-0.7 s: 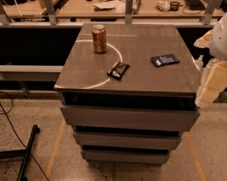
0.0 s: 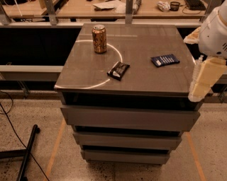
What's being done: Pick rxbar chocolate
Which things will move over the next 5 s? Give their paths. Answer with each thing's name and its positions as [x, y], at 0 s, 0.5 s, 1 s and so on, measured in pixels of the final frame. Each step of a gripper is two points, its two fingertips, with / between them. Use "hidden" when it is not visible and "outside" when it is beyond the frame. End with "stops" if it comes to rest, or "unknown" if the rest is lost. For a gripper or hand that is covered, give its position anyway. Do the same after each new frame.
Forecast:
robot gripper with yellow fingers: [184, 41]/[194, 100] [162, 35]/[175, 87] [146, 34]/[163, 82] [136, 35]/[155, 79] [128, 34]/[151, 74] [119, 39]/[144, 74] [111, 46]/[138, 77] [109, 47]/[138, 77] [107, 45]/[139, 75] [103, 49]/[137, 75] [101, 55]/[134, 77]

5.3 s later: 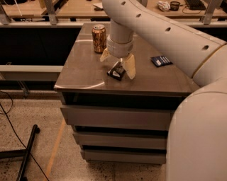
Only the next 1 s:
robot gripper with yellow fingers: [101, 60]/[132, 78] [107, 67]/[127, 77] [109, 69]/[121, 74]

